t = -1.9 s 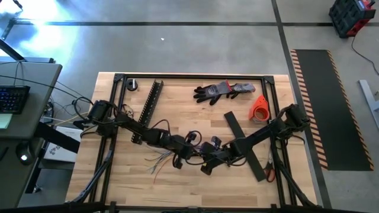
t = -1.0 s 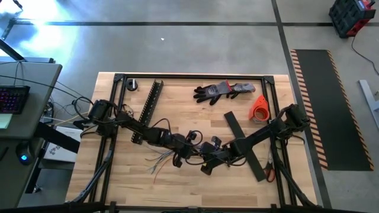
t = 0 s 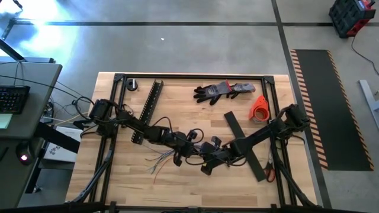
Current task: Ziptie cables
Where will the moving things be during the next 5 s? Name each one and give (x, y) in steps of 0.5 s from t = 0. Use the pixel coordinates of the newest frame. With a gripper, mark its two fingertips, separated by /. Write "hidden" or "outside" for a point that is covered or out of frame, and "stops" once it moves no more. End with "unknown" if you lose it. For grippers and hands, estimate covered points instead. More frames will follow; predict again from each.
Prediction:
robot's right gripper: (200, 155)/(200, 155) (206, 169)/(206, 169) (204, 158)/(205, 154) (200, 155)/(201, 151) (201, 155)/(201, 155) (212, 164)/(212, 164) (199, 161)/(201, 153) (199, 154)/(199, 153) (199, 153)/(199, 153) (199, 154)/(199, 154) (204, 159)/(204, 159)

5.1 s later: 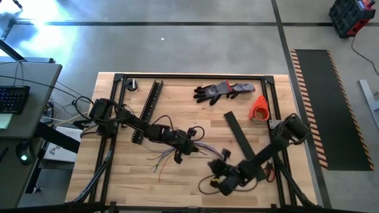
robot's right gripper: (207, 163)/(207, 163) (203, 163)/(204, 160) (200, 157)/(201, 152) (200, 154)/(200, 154) (207, 162)/(207, 162) (202, 169)/(203, 167) (198, 154)/(200, 150) (199, 154)/(199, 154) (210, 165)/(210, 165) (203, 170)/(204, 166) (198, 154)/(200, 150)

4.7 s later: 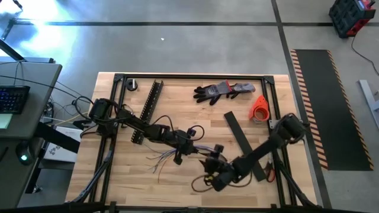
black zip tie: (202, 155) (202, 156) (203, 156) (209, 158) (214, 158) (216, 157) (214, 153) (213, 161) stops
robot's right gripper: (200, 159)/(202, 154) (198, 153)/(199, 151) (203, 156)/(204, 156) (221, 168)/(221, 168) (232, 174)/(232, 174) (205, 164)/(208, 159) (197, 157)/(199, 152) (194, 174)/(194, 168) (200, 161)/(202, 155) (199, 161)/(200, 156) (197, 154)/(199, 149)

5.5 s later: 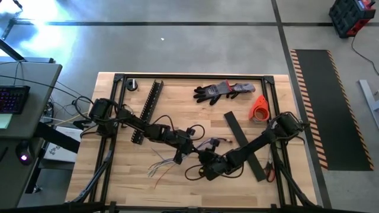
black slotted cable duct: (147, 112) (147, 112) (147, 112) (147, 112) (147, 112) (146, 112) (160, 122) (175, 133) (179, 138) stops
robot's left gripper: (197, 151)/(197, 151) (195, 150)/(195, 150) (197, 144)/(196, 146) (181, 124)/(183, 130) (150, 104)/(156, 108) (149, 108)/(152, 111) (156, 123)/(157, 123) (175, 138)/(175, 138) (180, 142)/(181, 143) (178, 139)/(179, 143) (175, 145)/(175, 149)
robot's right gripper: (198, 151)/(198, 151) (206, 160)/(206, 160) (218, 164)/(218, 163) (213, 164)/(216, 155) (207, 162)/(211, 152) (206, 161)/(211, 151) (207, 169)/(211, 158) (212, 168)/(214, 157) (220, 149)/(222, 140) (223, 141)/(224, 134) (220, 144)/(220, 143)

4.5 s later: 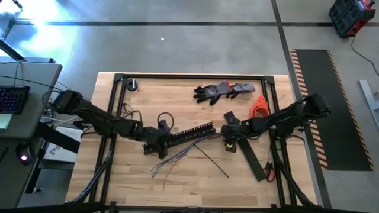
multicolored wire bundle: (186, 150) (186, 153) (186, 157) (187, 157) (188, 155) (189, 155) (189, 155) (189, 155) (189, 153) (186, 148) (180, 140)
black zip tie: (211, 159) (208, 163) (204, 167) (203, 167) (206, 162) (208, 160) (208, 161) (209, 161) (202, 161) (194, 161) (188, 160)
robot's left gripper: (178, 139)/(179, 143) (175, 145)/(175, 149) (181, 149)/(181, 158) (189, 155)/(187, 165) (190, 154)/(190, 162) (187, 155)/(187, 155) (187, 150)/(187, 159) (198, 155)/(197, 165) (195, 162)/(195, 162) (164, 155)/(164, 155) (141, 147)/(141, 147)
robot's right gripper: (223, 141)/(224, 134) (220, 144)/(220, 143) (214, 146)/(214, 146) (215, 147)/(215, 147) (216, 146)/(216, 146) (217, 143)/(217, 143) (217, 144)/(217, 144) (217, 144)/(217, 144) (217, 145)/(217, 145) (210, 135)/(210, 135) (202, 129)/(202, 129)

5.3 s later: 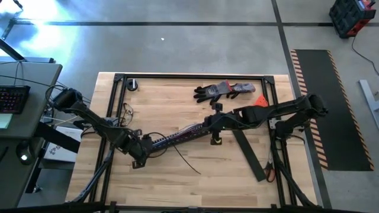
black zip tie: (185, 160) (188, 157) (189, 156) (191, 157) (184, 147) (193, 152) (197, 154) (193, 158) (189, 161) stops
robot's left gripper: (144, 152)/(144, 152) (143, 151)/(143, 151) (142, 151)/(142, 153) (145, 149)/(145, 154) (153, 146)/(153, 150) (159, 146)/(159, 151) (162, 149)/(162, 154) (159, 142)/(160, 146) (168, 142)/(168, 147) (167, 147)/(167, 151) (166, 148)/(166, 152)
robot's right gripper: (204, 124)/(204, 124) (204, 119)/(204, 119) (204, 117)/(204, 117) (204, 119)/(204, 119) (212, 122)/(212, 122) (215, 125)/(214, 118) (202, 133)/(201, 125) (211, 142)/(211, 137) (214, 138)/(215, 131) (224, 140)/(229, 128) (230, 133)/(238, 124)

